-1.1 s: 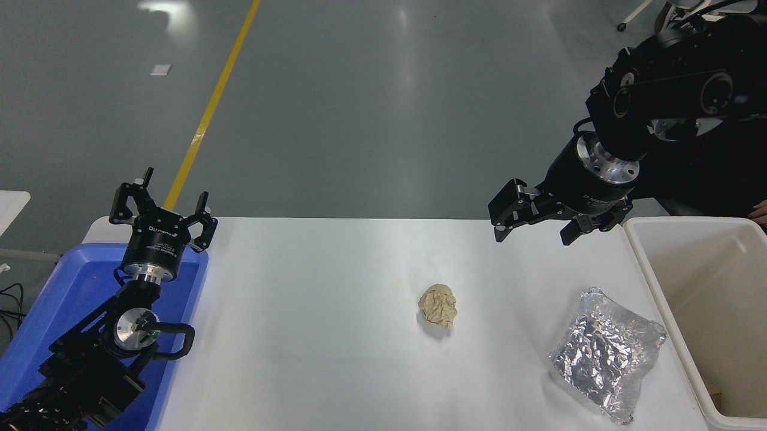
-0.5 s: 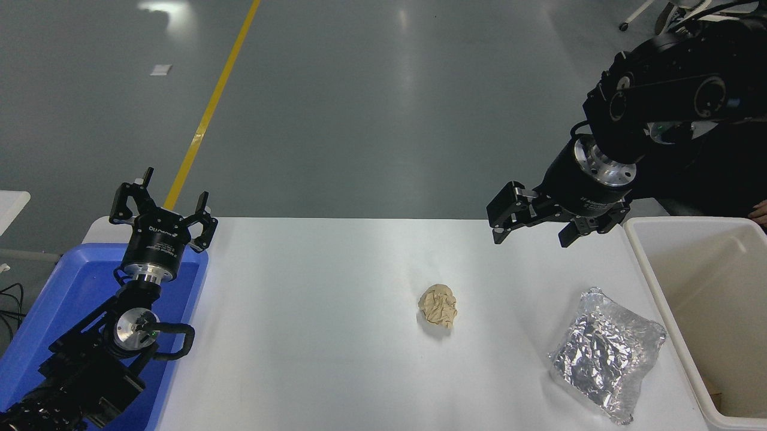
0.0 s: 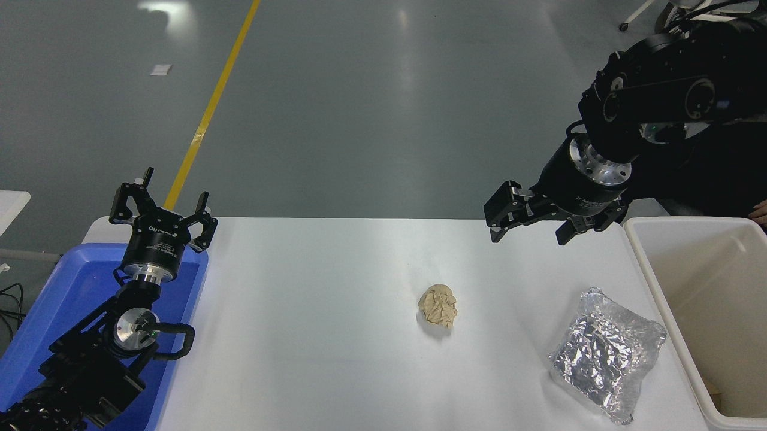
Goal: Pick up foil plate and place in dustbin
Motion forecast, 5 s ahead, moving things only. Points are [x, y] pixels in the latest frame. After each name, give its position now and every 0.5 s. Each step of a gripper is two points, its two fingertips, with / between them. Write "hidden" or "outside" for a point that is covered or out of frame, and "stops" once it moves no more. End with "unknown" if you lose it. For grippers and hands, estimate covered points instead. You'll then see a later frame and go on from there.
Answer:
robot's right gripper: [503, 238]/[564, 240] [504, 233]/[565, 235] [505, 234]/[565, 237] [513, 254]/[572, 261] [567, 274]/[621, 295] [616, 315]/[670, 343] [639, 351]/[693, 381] [641, 366]/[673, 384] [641, 372]/[666, 386] [644, 378]/[649, 381] [646, 376]/[646, 376]

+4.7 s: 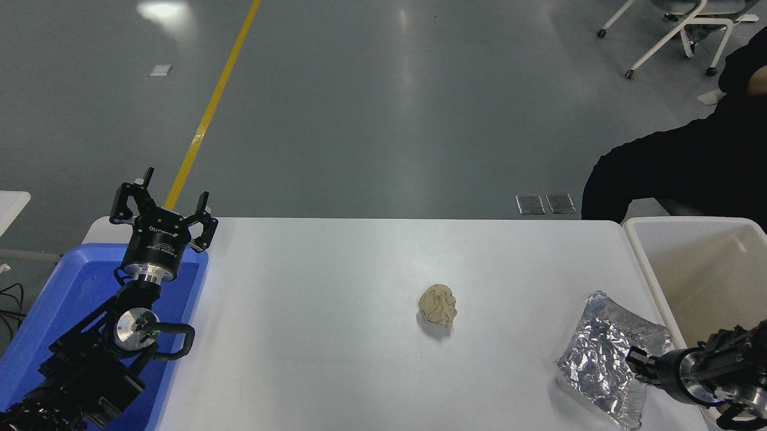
crumpled silver foil plate: [615, 358] [610, 353] [613, 274] [621, 192] [650, 133] [707, 134] [750, 175] [761, 241] [766, 281] hidden hidden
robot's right gripper: [646, 380]/[646, 380] [645, 363]/[645, 363] [643, 287]/[643, 287] [666, 189]/[666, 189] [681, 133]/[681, 133] [758, 145]/[758, 145] outside outside outside outside [648, 106]/[688, 136]

